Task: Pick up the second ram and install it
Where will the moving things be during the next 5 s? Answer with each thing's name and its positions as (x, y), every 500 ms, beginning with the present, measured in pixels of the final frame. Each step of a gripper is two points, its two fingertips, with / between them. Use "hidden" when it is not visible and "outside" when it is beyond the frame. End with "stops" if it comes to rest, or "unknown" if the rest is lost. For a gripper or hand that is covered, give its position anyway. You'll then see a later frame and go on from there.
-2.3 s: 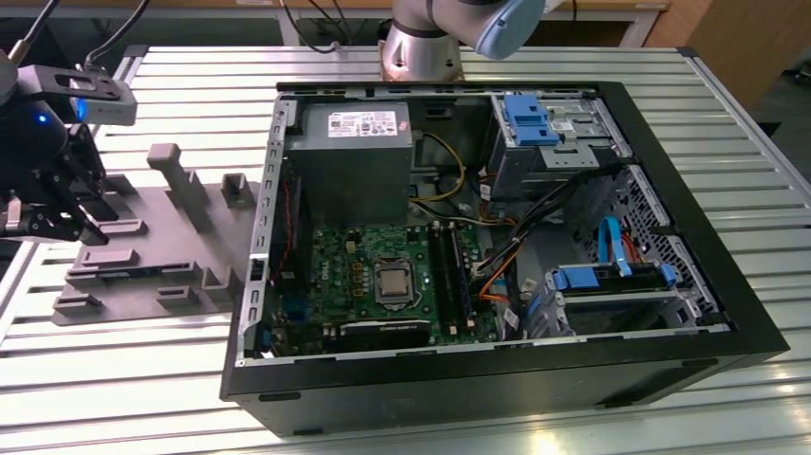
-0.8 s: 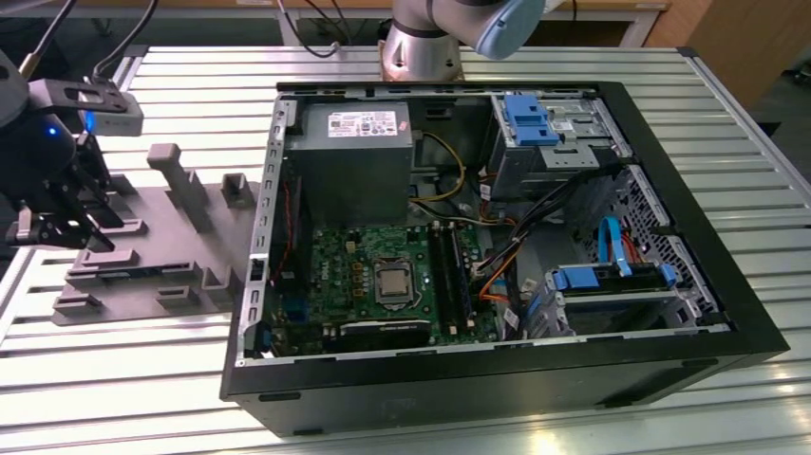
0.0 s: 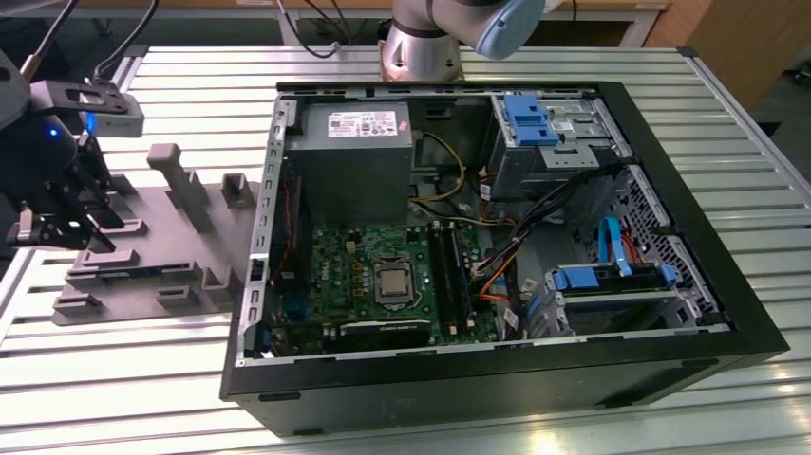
gripper: (115, 238)/(108, 261) (117, 240)/(109, 263) (118, 244)/(111, 266) (120, 253)/(112, 275) (122, 258)/(115, 280) (125, 262)/(118, 285) (127, 266)/(121, 289) (128, 268)/(122, 290) (129, 270)/(124, 292) stops

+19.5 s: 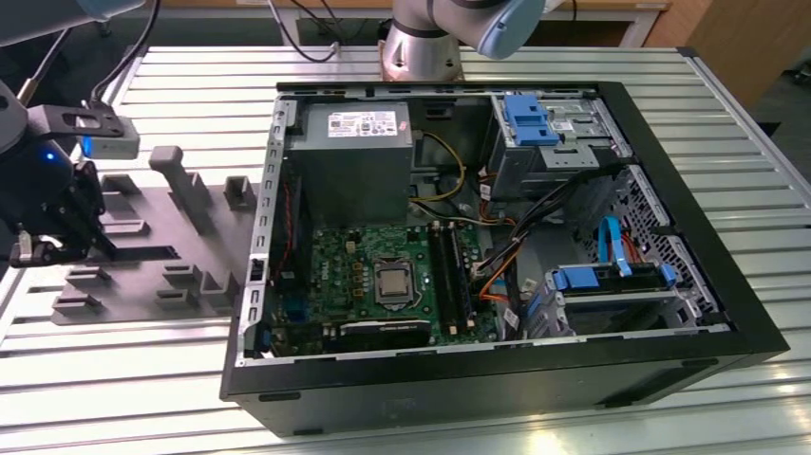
RAM stick: (114, 255) (112, 254) (112, 252) (110, 250) (109, 248) (108, 247) (107, 246) (106, 244) stops
gripper: (108, 265)/(107, 269) (106, 264)/(105, 267) (105, 262)/(104, 266) (103, 261)/(102, 264) (102, 259)/(100, 263) (100, 258)/(99, 261) (99, 257)/(98, 260) (97, 255)/(96, 258) (95, 253)/(94, 257) stops

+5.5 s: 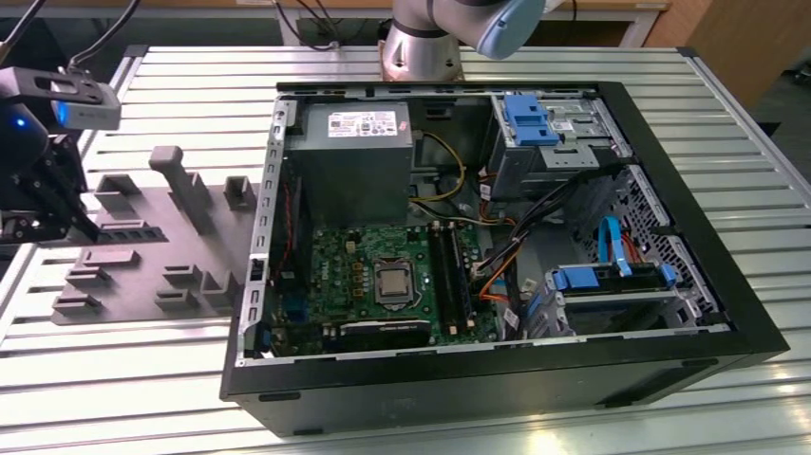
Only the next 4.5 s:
RAM stick: (100, 238) (99, 235) (98, 233) (95, 231) (92, 228) (89, 224) (84, 219) (74, 207) (62, 196) (51, 184)
gripper: (90, 249)/(89, 252) (89, 247)/(87, 250) (87, 245)/(85, 248) (85, 243)/(84, 247) (83, 241)/(82, 245) (80, 238)/(78, 242) (72, 232)/(71, 235) (62, 222)/(61, 226) (51, 212)/(49, 216) (36, 199)/(34, 203)

